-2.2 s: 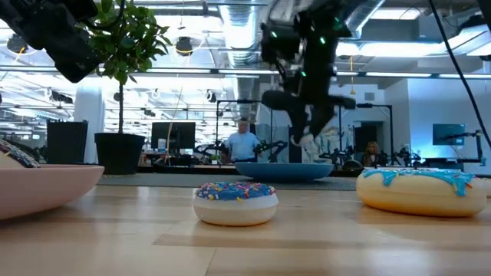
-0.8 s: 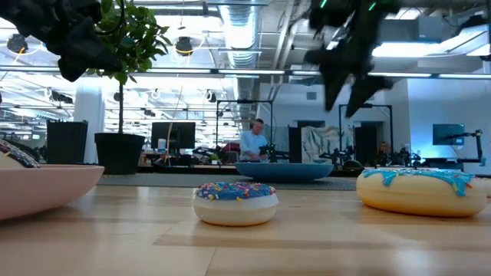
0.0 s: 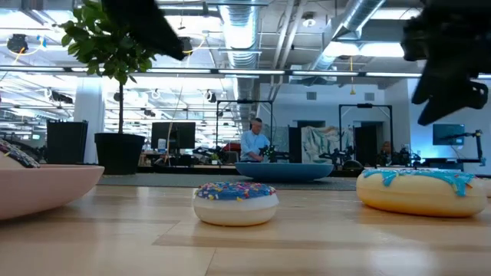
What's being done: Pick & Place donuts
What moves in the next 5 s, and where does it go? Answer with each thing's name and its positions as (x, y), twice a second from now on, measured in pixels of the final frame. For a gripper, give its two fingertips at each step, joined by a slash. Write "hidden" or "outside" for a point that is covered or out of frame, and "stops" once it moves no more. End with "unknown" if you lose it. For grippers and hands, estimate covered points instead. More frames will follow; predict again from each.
small donut with dark blue icing and sprinkles: (236, 204) (236, 204) (236, 204) (236, 204) (236, 204) (235, 202) (217, 90) (226, 34) (260, 62) (294, 91) hidden
robot's left gripper: (183, 58)/(180, 49) (276, 74)/(286, 57) (269, 152)/(291, 152) (268, 162)/(287, 172) (241, 203)/(252, 236) (227, 213)/(231, 234) (235, 134)/(245, 132) outside outside (296, 94)/(316, 90) (270, 127)/(281, 126)
robot's right gripper: (414, 105)/(420, 124) (458, 108)/(448, 125) (481, 106)/(463, 125) (480, 106)/(462, 124) (479, 105)/(462, 124) (479, 105)/(462, 124) (479, 104)/(462, 124) (478, 103)/(460, 122) (456, 99)/(444, 119) (441, 90)/(433, 113) (431, 90)/(430, 113)

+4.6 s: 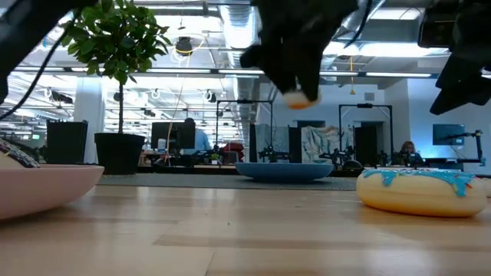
robot's left gripper: (295, 105)/(311, 102) (266, 135)/(276, 134) (258, 162)/(267, 162) (251, 162)/(265, 162) (304, 77)/(322, 52) (297, 2)/outside outside outside outside outside outside
robot's right gripper: (440, 90)/(434, 113) (425, 90)/(426, 113) (391, 96)/(402, 116) (387, 96)/(399, 116) (409, 97)/(418, 120) (411, 86)/(415, 112) (350, 48)/(356, 79) (410, 130)/(417, 134) (412, 171)/(423, 171) (405, 195)/(415, 191) (363, 147)/(373, 151)

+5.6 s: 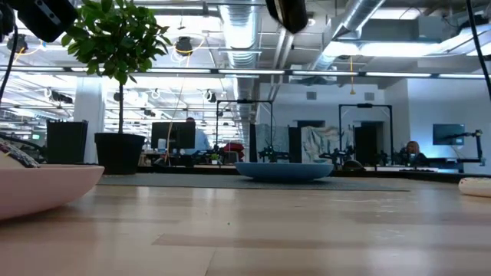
robot's left gripper: outside outside (37, 0)/outside (36, 4)/(35, 4) (36, 4)/(36, 4) (36, 4)/(35, 4) (35, 3)/(35, 3) outside outside (113, 15)/(113, 14) (116, 38)/(116, 38)
robot's right gripper: outside outside outside outside outside outside outside/(101, 78) (317, 22)/(335, 78) (486, 94)/(484, 98) outside (480, 167)/outside

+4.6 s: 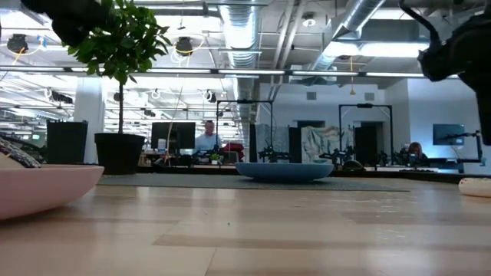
small white donut with dark sprinkles: (482, 187) (483, 185) (482, 184) (479, 185) (476, 188) (474, 188) (470, 189) stops
robot's left gripper: (115, 20)/(115, 20) (116, 39)/(116, 39) stops
robot's right gripper: outside (476, 173)/outside (474, 192)/outside (472, 183)/outside (469, 168)/outside (467, 182)/(488, 181) (442, 171)/(458, 179) (452, 170)/(466, 181) (464, 172)/(478, 183) (451, 166)/(467, 181) (447, 162)/(470, 183)

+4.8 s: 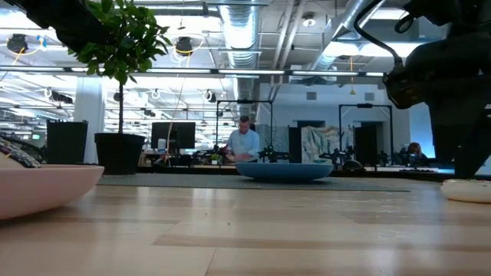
small white donut with dark sprinkles: (470, 191) (470, 191) (470, 191) (469, 191) (460, 189) (416, 151) (277, 103) (280, 157) hidden hidden hidden
robot's left gripper: (116, 41)/(116, 41) (116, 41)/(116, 41) (116, 41)/(116, 40) (117, 40)/(117, 40) (117, 40)/(117, 40) (116, 41)/(116, 40) (116, 41)/(116, 40) (116, 42)/(116, 42) (116, 41)/(116, 41) (118, 36)/(118, 36) (122, 32)/(122, 32)
robot's right gripper: (444, 164)/(463, 181) (444, 164)/(472, 183) (455, 178)/outside (458, 205)/(478, 196) (451, 201)/(464, 195) (406, 163)/(416, 163) (263, 101)/(272, 109) (267, 160)/(278, 160) (265, 165)/(285, 164) (323, 116)/(336, 124) outside

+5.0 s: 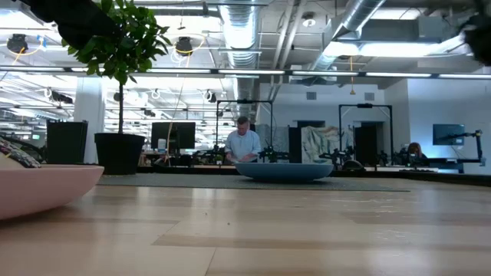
small cream donut with orange underside: hidden hidden hidden hidden (394, 118) (348, 125) (302, 132) hidden hidden hidden hidden
robot's left gripper: (122, 32)/(122, 32) (123, 32)/(123, 32) (123, 32)/(123, 32) (123, 33)/(123, 33) (123, 35)/(123, 35) (124, 44)/(124, 44) (145, 76)/(145, 76) (129, 71)/(129, 71) (123, 64)/(123, 64) (126, 68)/(126, 68) (126, 69)/(126, 69)
robot's right gripper: outside outside outside outside (468, 139)/(489, 150) (309, 119)/(323, 126) (291, 153)/(306, 156) (292, 143)/(314, 147) (331, 99)/(350, 105) (420, 64)/(438, 73) outside

